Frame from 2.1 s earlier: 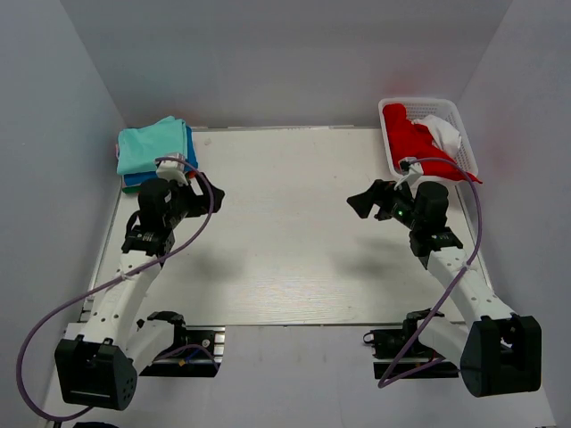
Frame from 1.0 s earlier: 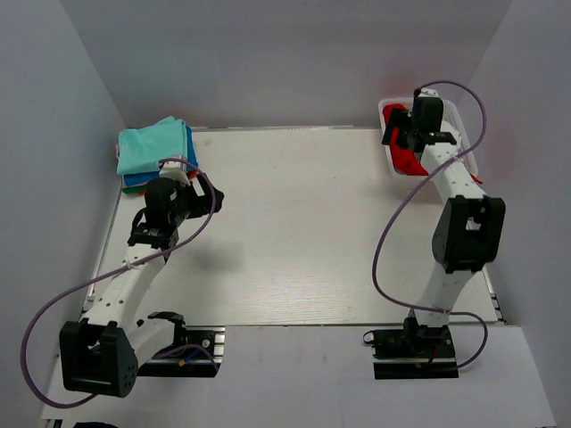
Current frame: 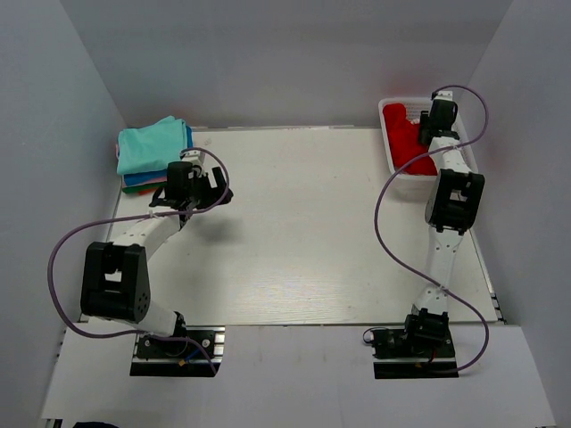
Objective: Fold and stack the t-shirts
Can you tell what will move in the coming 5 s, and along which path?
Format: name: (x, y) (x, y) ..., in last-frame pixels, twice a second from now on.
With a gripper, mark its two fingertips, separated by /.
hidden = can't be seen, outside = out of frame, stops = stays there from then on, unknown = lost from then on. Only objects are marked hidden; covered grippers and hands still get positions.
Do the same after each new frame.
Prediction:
white t-shirt: (441, 135) (447, 120) (463, 82) (450, 110) (434, 144) (434, 144) (439, 134) (447, 113) (438, 97) (379, 93) (283, 209)
red t-shirt: (419, 147) (425, 139) (441, 117) (428, 131) (413, 150) stops
robot's left gripper: (207, 197)/(232, 193) (208, 193)/(232, 189) (202, 185)/(227, 182) (202, 191)/(227, 187) (204, 199)/(228, 194) (211, 199)/(234, 194) (213, 199)/(237, 194) (213, 195)/(236, 189) (209, 187)/(233, 184) (204, 186)/(229, 182) (198, 202)/(223, 193)
robot's right gripper: (428, 136)/(442, 137) (432, 129)/(432, 129) (477, 47)/(477, 47) (458, 74)/(460, 74) (428, 121)/(456, 125) (441, 124)/(466, 135) (437, 145)/(439, 147) (455, 119)/(455, 119) (489, 50)/(489, 51) (380, 61)/(380, 60) (337, 169)/(361, 167)

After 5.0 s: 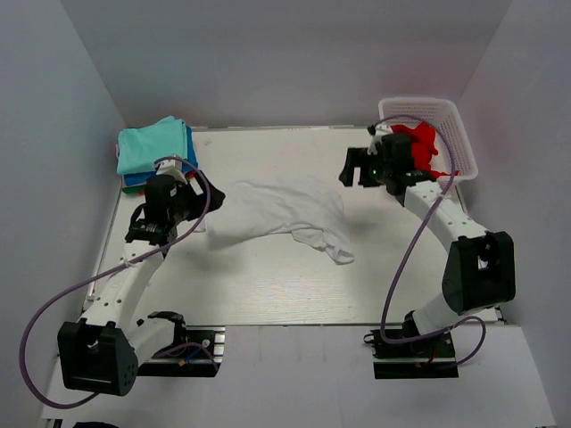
white t-shirt: (278, 214) (278, 214) (278, 214) (278, 211) (288, 192) (304, 175) (298, 218) (285, 265) (285, 264) (290, 253) (297, 229)
robot's left gripper: (199, 204)/(223, 195) (207, 257)/(230, 243) (209, 244)/(223, 236) (222, 238)/(222, 238) (200, 146)/(200, 146) (131, 117)/(131, 117) (155, 107)/(155, 107) (191, 199)/(214, 185) (204, 200)/(227, 188) (209, 199)/(231, 187) (210, 182)/(231, 170)
robot's right gripper: (339, 176)/(363, 175) (341, 231)/(366, 233) (336, 254)/(359, 253) (349, 245)/(349, 245) (384, 151)/(384, 151) (474, 97)/(474, 97) (424, 81)/(424, 81) (334, 176)/(358, 167) (336, 198)/(362, 198) (341, 198)/(366, 200) (337, 165)/(361, 166)

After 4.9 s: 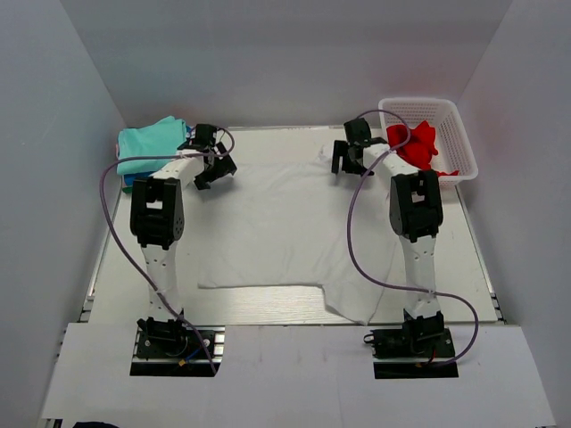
white t-shirt: (297, 231) (297, 226) (297, 226) (297, 226) (297, 226) (297, 225) (296, 221) (295, 210) (294, 204) (294, 199) (294, 199)
robot's left gripper: (209, 187)/(231, 175) (201, 200)/(224, 188) (184, 278)/(207, 258) (196, 286)/(203, 278) (204, 279)/(204, 279) (203, 281)/(203, 281) (203, 270)/(203, 270) (203, 243)/(203, 243) (204, 216)/(204, 216) (198, 208)/(214, 192) (194, 212)/(216, 195)
robot's right gripper: (338, 172)/(362, 174) (339, 168)/(364, 167) (351, 205)/(377, 211) (358, 219)/(384, 227) (358, 255)/(385, 263) (349, 307)/(370, 312) (353, 285)/(353, 285) (355, 234)/(355, 234) (355, 213)/(355, 213) (352, 192)/(362, 196) (334, 213)/(356, 221)

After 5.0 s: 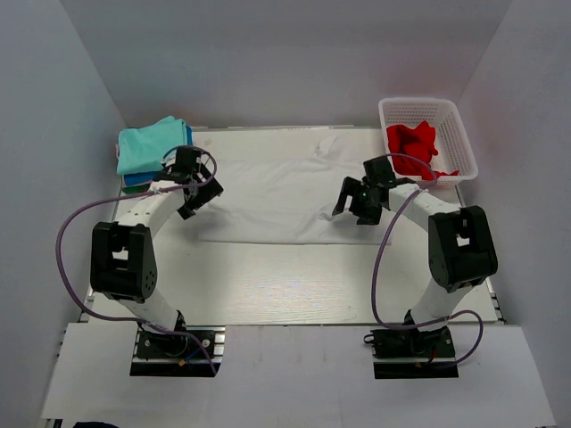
white t-shirt: (294, 199) (293, 195) (292, 193) (292, 193) (295, 211) (298, 235) stops
robot's left gripper: (194, 212)/(216, 195) (203, 230)/(226, 216) (202, 226)/(225, 212) (210, 213)/(232, 199) (210, 227)/(232, 213) (191, 235)/(213, 218) (187, 211)/(210, 196) (196, 203)/(215, 193) (207, 196)/(207, 196) (205, 199)/(205, 199) (203, 200)/(203, 200)
robot's right gripper: (333, 213)/(356, 221) (311, 201)/(332, 208) (306, 158)/(328, 164) (348, 197)/(372, 205) (352, 219)/(374, 230) (365, 236)/(391, 246) (353, 176)/(378, 181) (339, 149)/(362, 150) (344, 161)/(348, 161) (345, 171)/(345, 171) (362, 185)/(362, 185)

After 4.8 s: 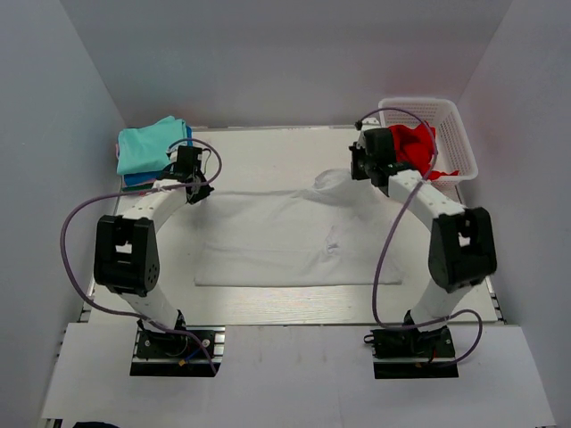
white t-shirt: (298, 235) (297, 245) (298, 251) (298, 252) (298, 252) (297, 252) (294, 233) (290, 234) (289, 235) (293, 220) (298, 202)
robot's left gripper: (203, 195)/(203, 195) (199, 203)/(199, 203) (199, 218)/(199, 218) (176, 259)/(198, 239) (207, 233)/(228, 216) (214, 250)/(236, 234) (253, 273)/(276, 262) (252, 304)/(281, 299) (252, 259)/(282, 256) (243, 245)/(271, 240) (227, 252)/(254, 243)
robot's right gripper: (354, 169)/(354, 169) (373, 201)/(373, 201) (374, 230)/(374, 230) (362, 256)/(388, 263) (343, 243)/(367, 250) (340, 231)/(364, 240) (308, 181)/(328, 185) (291, 171)/(312, 170) (291, 177)/(314, 174) (296, 212)/(320, 211) (301, 181)/(324, 179)

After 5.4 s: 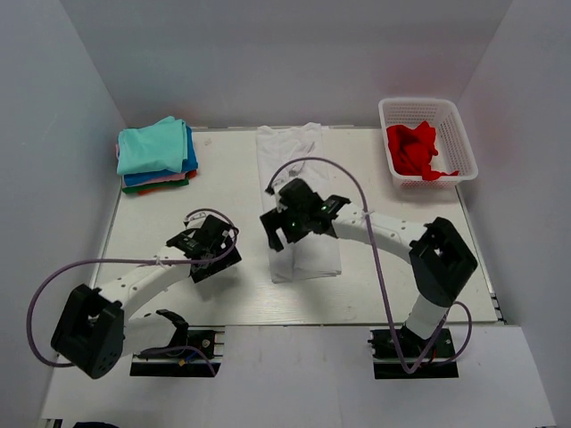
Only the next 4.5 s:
robot's left gripper: (208, 274)/(234, 261) (203, 277)/(229, 262) (204, 277)/(230, 262) (206, 276)/(231, 261) (211, 268)/(237, 254) (218, 267)/(244, 256) (229, 267)/(255, 258) (232, 265)/(258, 257) (249, 261)/(275, 257) (293, 272)/(311, 281)
robot's right gripper: (271, 244)/(292, 231) (274, 272)/(280, 268) (274, 270)/(281, 266) (276, 271)/(281, 268) (285, 268)/(285, 268) (307, 268)/(307, 268) (323, 271)/(323, 271) (334, 274)/(337, 275) (322, 255)/(348, 262) (355, 249)/(382, 260)

